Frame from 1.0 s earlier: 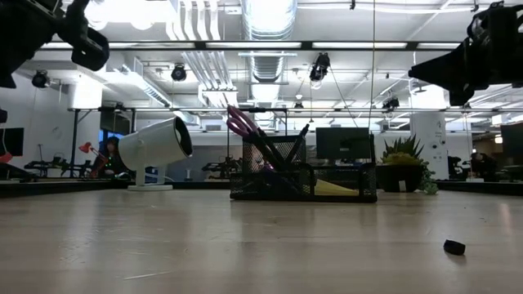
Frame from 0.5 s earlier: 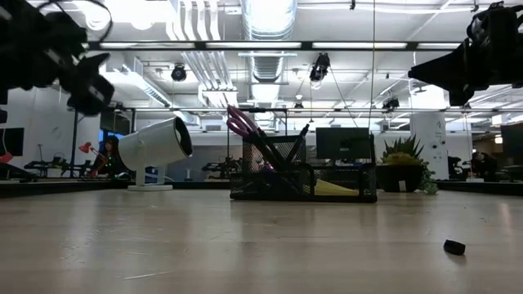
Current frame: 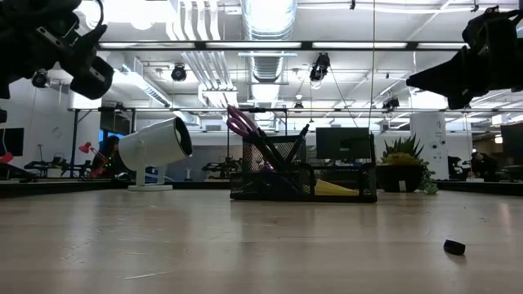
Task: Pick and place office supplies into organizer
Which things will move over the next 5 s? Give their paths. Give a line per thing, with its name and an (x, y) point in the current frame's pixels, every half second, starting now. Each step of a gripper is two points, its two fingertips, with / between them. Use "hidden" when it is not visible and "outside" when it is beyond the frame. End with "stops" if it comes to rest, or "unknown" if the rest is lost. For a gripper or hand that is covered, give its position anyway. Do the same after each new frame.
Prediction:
robot's left gripper: (101, 36)/(78, 15) (101, 36)/(79, 15) (99, 44)/(77, 23) (100, 49)/(79, 28) stops
robot's right gripper: (406, 84)/(406, 84) (406, 83)/(406, 84) (407, 79)/(407, 80) (406, 76)/(406, 77) (402, 85)/(402, 85) (402, 84)/(402, 84) (415, 62)/(414, 63) stops

